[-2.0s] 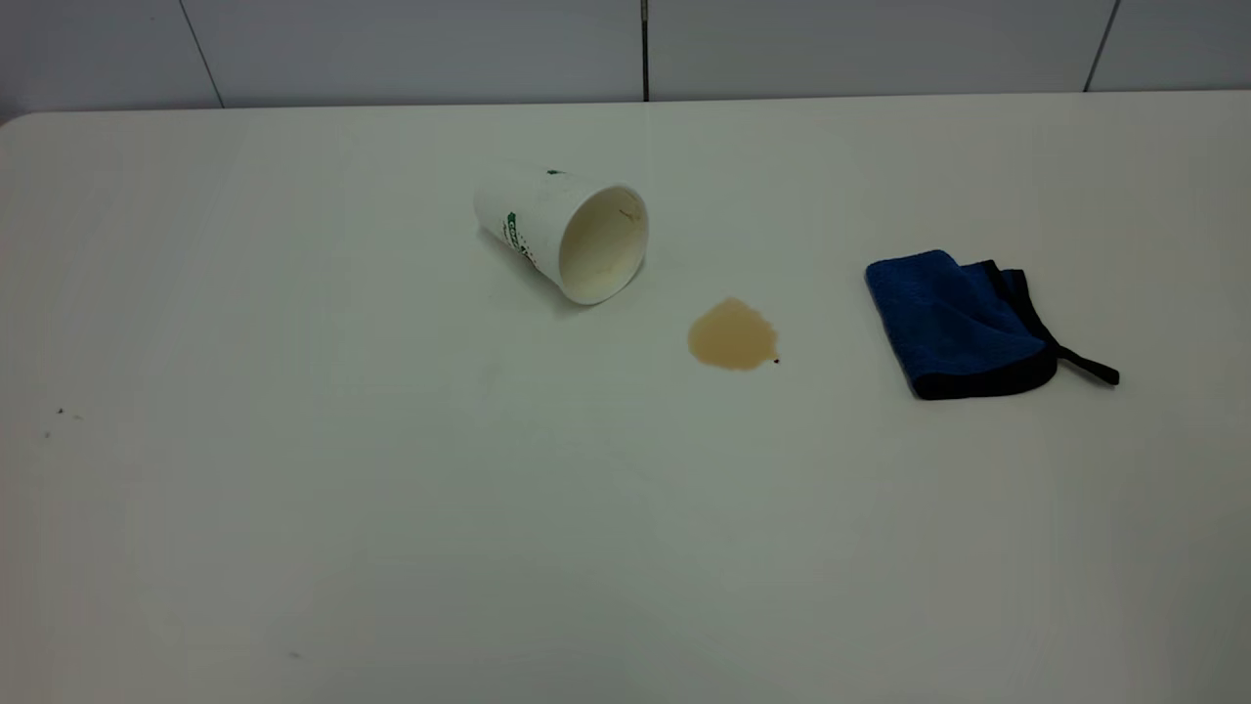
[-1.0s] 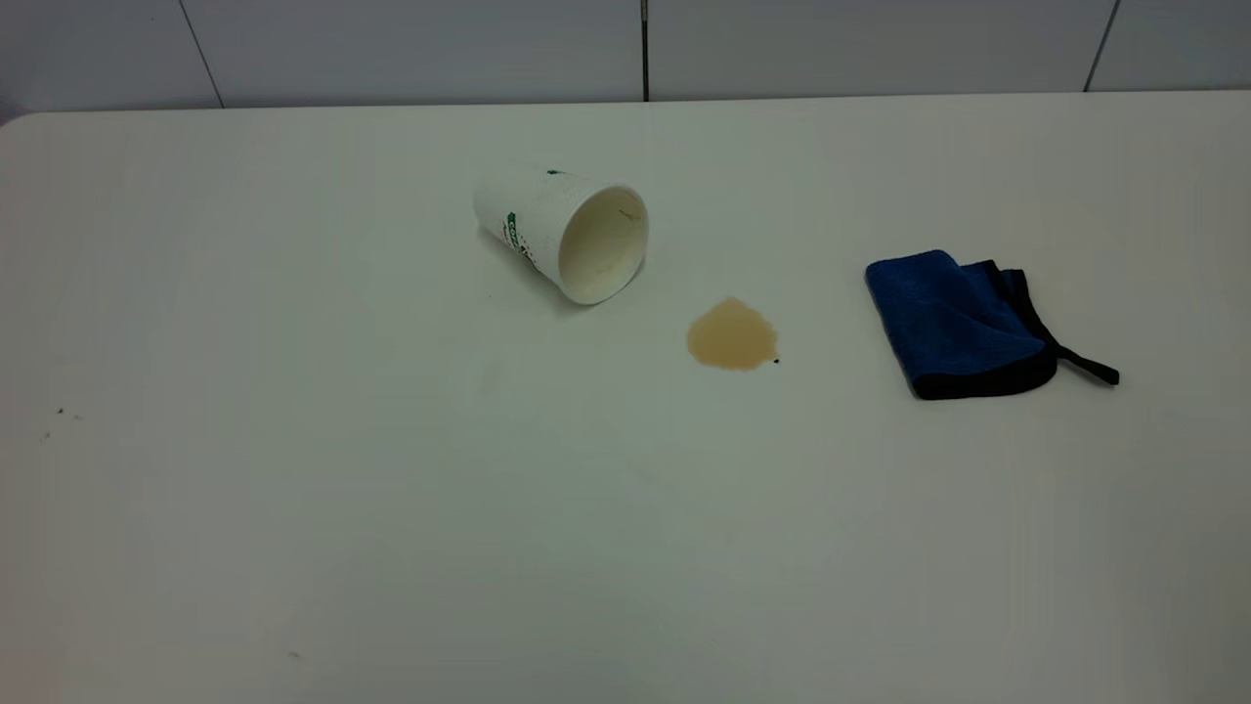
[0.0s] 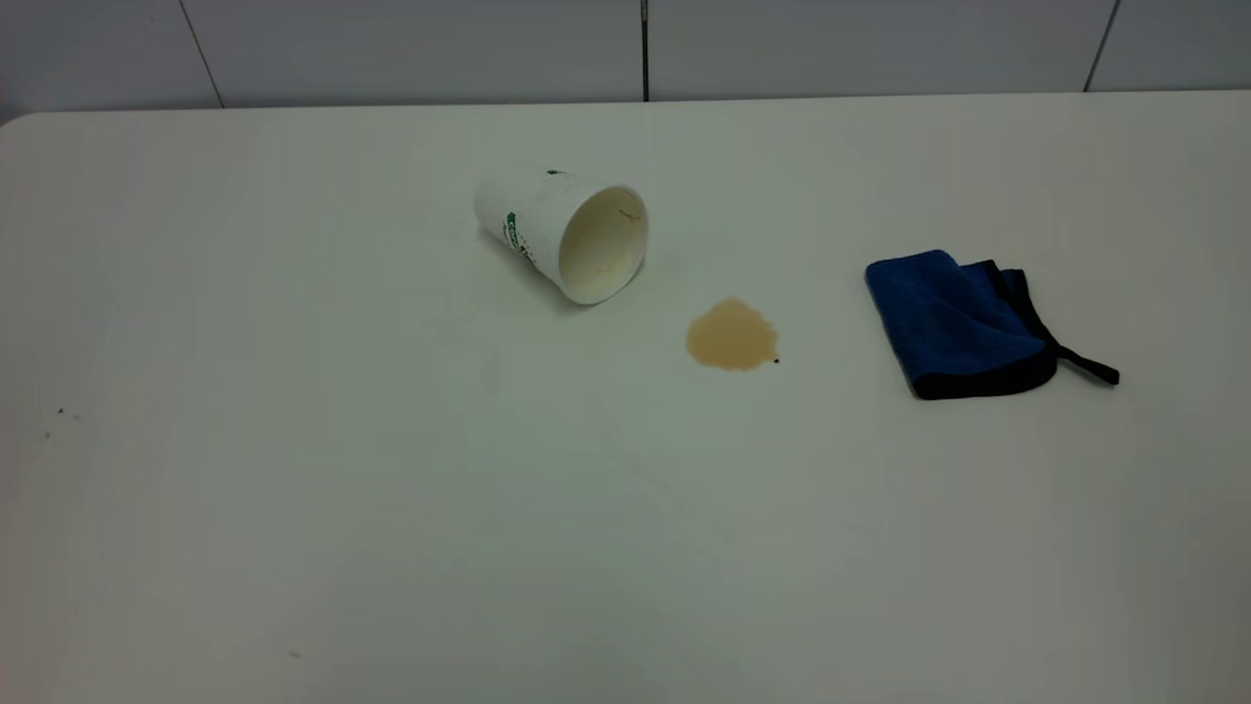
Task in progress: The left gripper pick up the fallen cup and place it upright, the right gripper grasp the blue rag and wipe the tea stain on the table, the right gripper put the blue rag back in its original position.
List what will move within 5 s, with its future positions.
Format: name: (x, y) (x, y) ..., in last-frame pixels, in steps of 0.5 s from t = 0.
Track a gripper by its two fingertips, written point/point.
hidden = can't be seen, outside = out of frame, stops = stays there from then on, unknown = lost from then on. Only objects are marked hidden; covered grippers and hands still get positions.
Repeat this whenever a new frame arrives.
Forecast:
white paper cup: (563, 235) (563, 235) (563, 235) (563, 235) (563, 235) (563, 235) (558, 234) (546, 230) (519, 210) (491, 191) (491, 227)
robot's left gripper: outside outside (213, 92)/(302, 147) (521, 118)/(590, 178) (544, 149)/(605, 207) (542, 163)/(593, 224) (545, 149)/(591, 210) (534, 177)/(546, 194) (471, 110)/(472, 111) (450, 138)/(451, 138) (449, 211)/(450, 211)

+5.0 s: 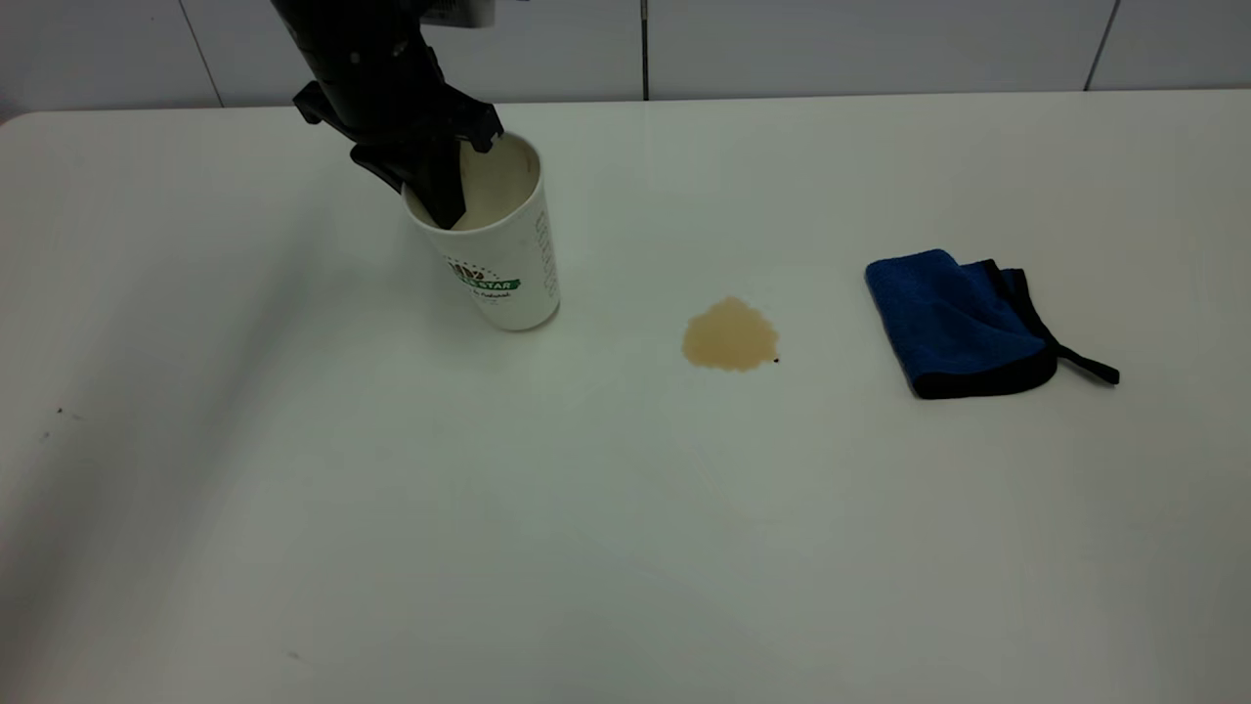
robot's left gripper: (449, 211)/(450, 211) (446, 214)/(465, 218) (430, 138)/(476, 146) outside outside outside outside stops

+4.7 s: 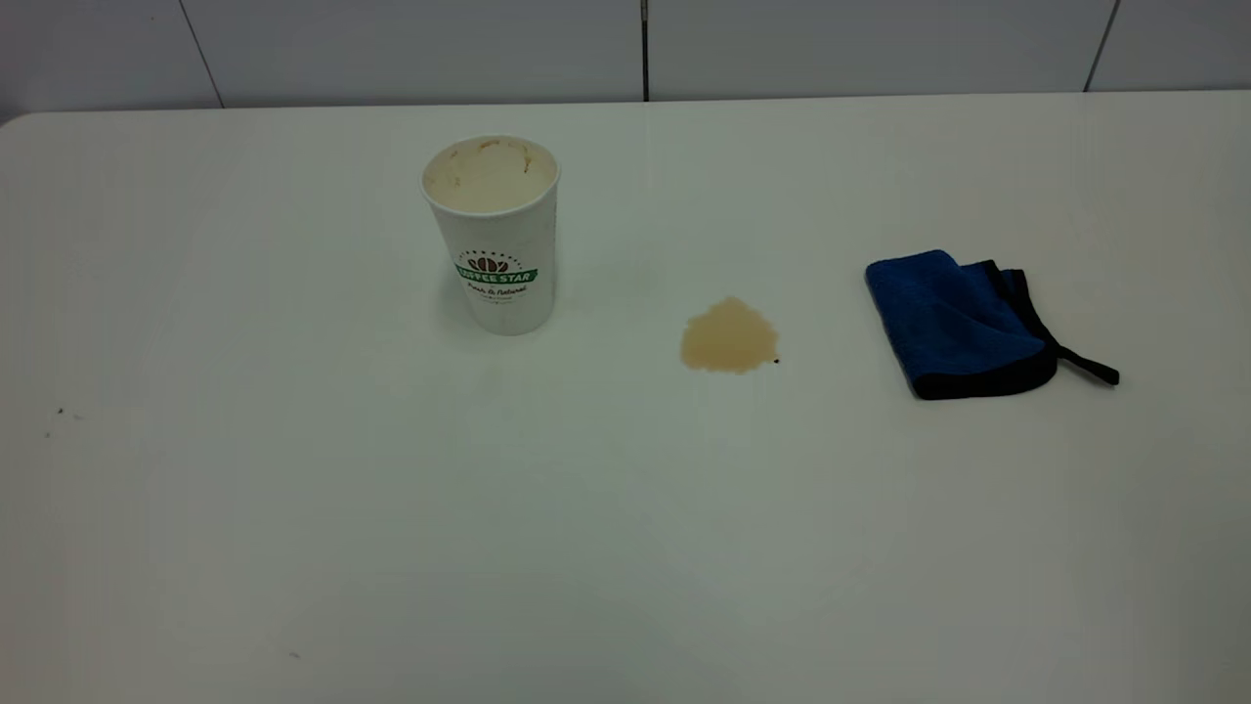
blue rag with black trim: (966, 327) (966, 327) (966, 327) (966, 327) (965, 326) (960, 323) (788, 298) (711, 401) (762, 365) (840, 313) (959, 317)
robot's right gripper: outside outside outside (1082, 235)/(1158, 214) (967, 305)/(1027, 289) (943, 335)/(981, 321) (797, 294)/(802, 291) (698, 406)/(701, 403) (813, 301)/(818, 298) (852, 328)/(858, 326) (966, 304)/(995, 296)

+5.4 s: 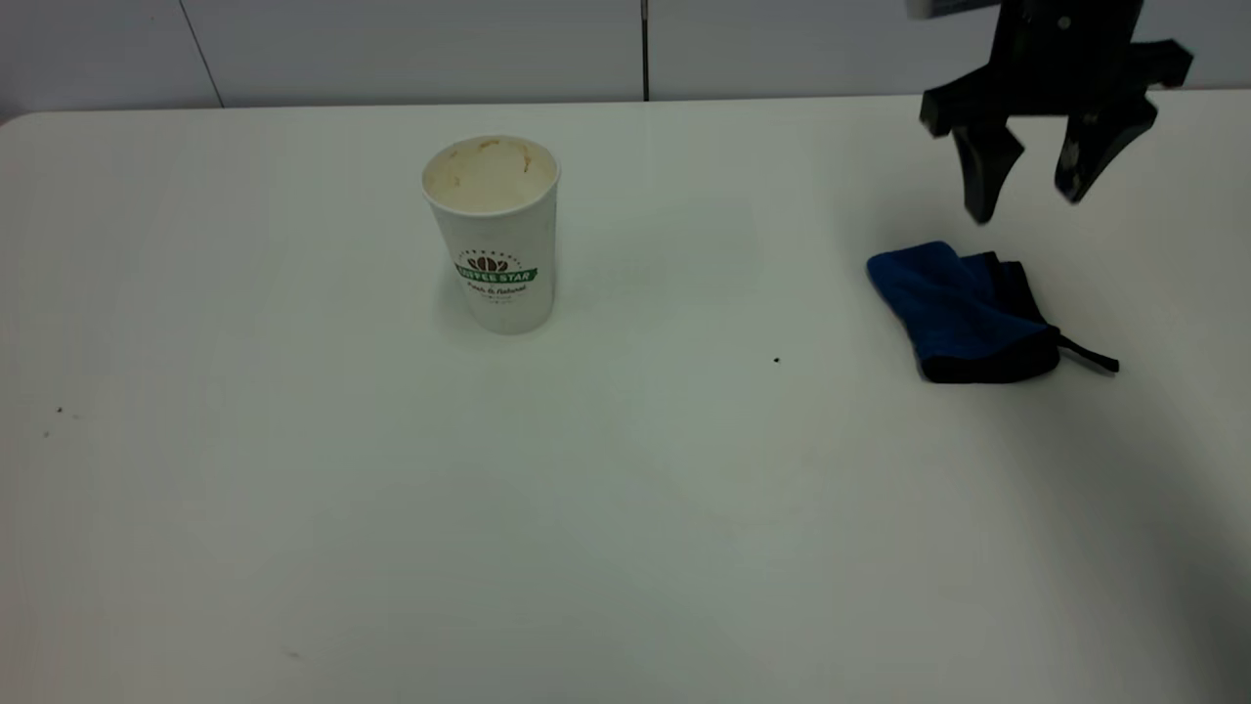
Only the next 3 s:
robot's right gripper: (973, 205)/(1061, 187) outside outside outside outside outside outside

